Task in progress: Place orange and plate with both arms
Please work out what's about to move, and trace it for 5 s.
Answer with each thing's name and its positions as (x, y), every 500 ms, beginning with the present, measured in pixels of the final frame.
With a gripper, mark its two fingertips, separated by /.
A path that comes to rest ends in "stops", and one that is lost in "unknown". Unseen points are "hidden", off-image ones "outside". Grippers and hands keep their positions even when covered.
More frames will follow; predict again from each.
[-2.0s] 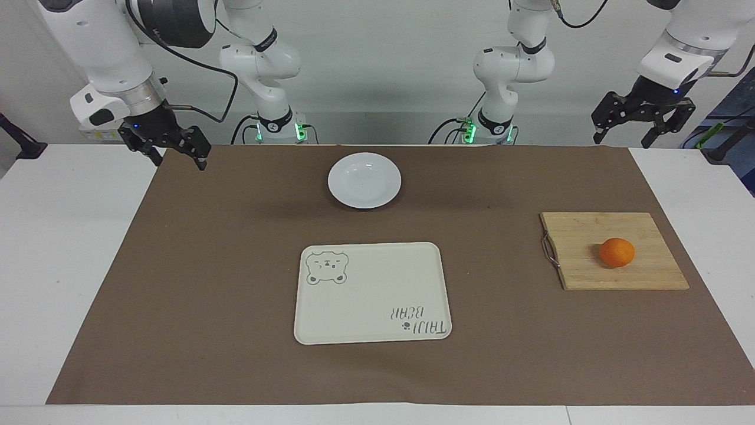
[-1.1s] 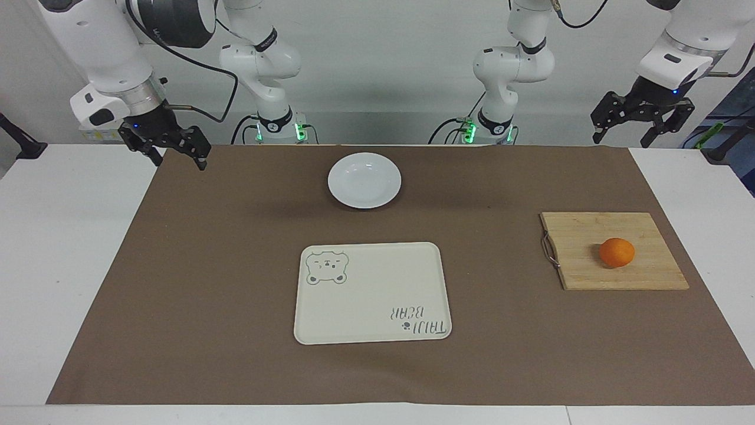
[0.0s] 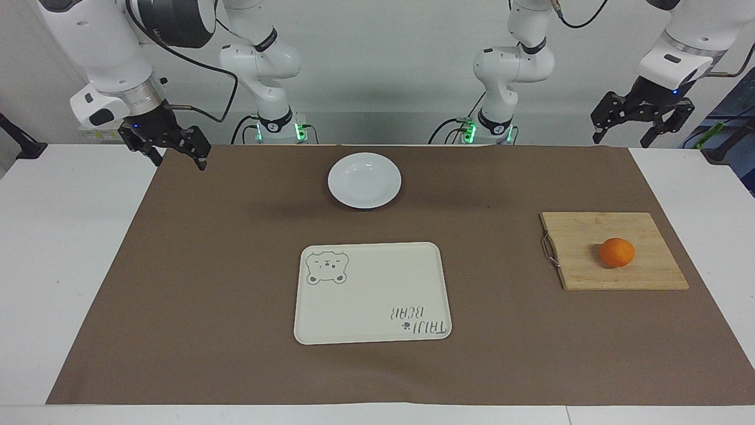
robot's left gripper: (599, 141)/(644, 144) (599, 141)/(644, 144) (599, 141)/(644, 144) (599, 141)/(644, 144) (601, 142)/(646, 146) (611, 162)/(656, 166) (616, 209)/(658, 214) (612, 250)/(650, 255) (608, 255)/(645, 259) (604, 256)/(638, 258) (606, 257)/(634, 259)

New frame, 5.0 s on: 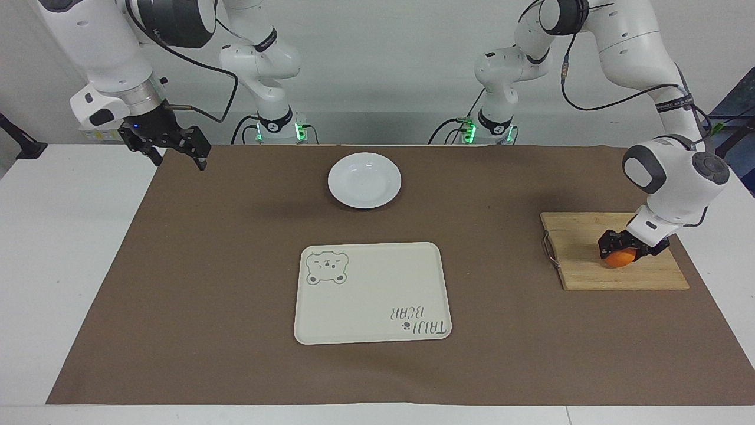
orange: (618, 253) (617, 244) (537, 236) (469, 218) (412, 195) (378, 179) (367, 179) stops
robot's left gripper: (607, 257)/(635, 259) (595, 243)/(625, 248) (520, 239)/(550, 244) (441, 217)/(469, 221) (377, 190)/(403, 195) (358, 182)/(382, 187) (352, 183)/(377, 188) (353, 181)/(383, 186) (414, 210)/(448, 215) (516, 208)/(557, 213) (595, 173)/(640, 178)
robot's right gripper: (161, 163)/(202, 167) (161, 163)/(202, 167) (161, 163)/(202, 167) (161, 161)/(202, 165) (157, 160)/(198, 165) (157, 159)/(197, 164) (157, 159)/(197, 164) (158, 157)/(198, 162) (177, 162)/(215, 166) (265, 184)/(295, 183) (302, 180)/(326, 177)

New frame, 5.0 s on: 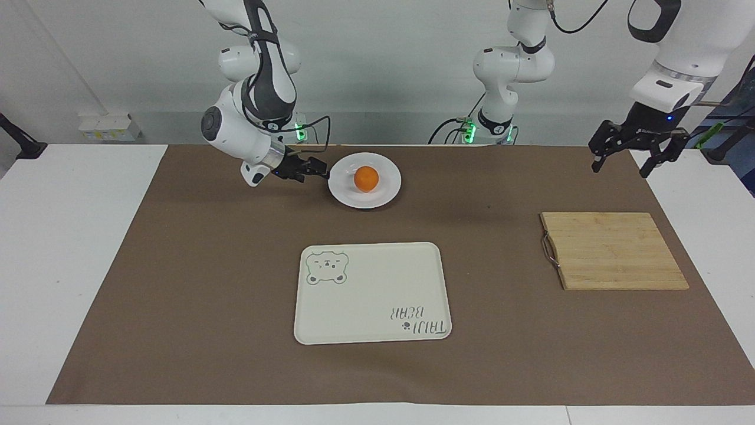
orange: (367, 179) (367, 179) (361, 178) (349, 183) (371, 204) (359, 256) (364, 291) (374, 302) stops
white plate: (365, 179) (365, 179) (362, 181) (364, 183) (355, 203) (346, 243) (353, 278) (368, 290) stops
robot's left gripper: (597, 172)/(642, 176) (604, 158)/(649, 162) stops
robot's right gripper: (303, 180)/(327, 177) (323, 179)/(344, 175) (333, 177)/(340, 176) (339, 177)/(342, 177) (327, 194)/(329, 193) (313, 229)/(315, 228) (319, 272)/(320, 272) (338, 276)/(341, 276) (312, 276)/(328, 272) (271, 273)/(298, 268) (204, 252)/(239, 248)

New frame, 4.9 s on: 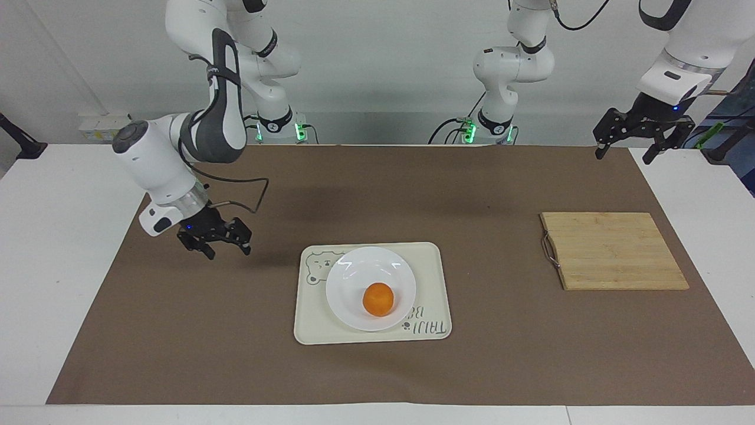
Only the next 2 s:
robot's right gripper: (213, 256)/(246, 252) (151, 195)/(190, 196) (140, 143)/(185, 144) (147, 143)/(192, 143) (147, 143)/(192, 143)

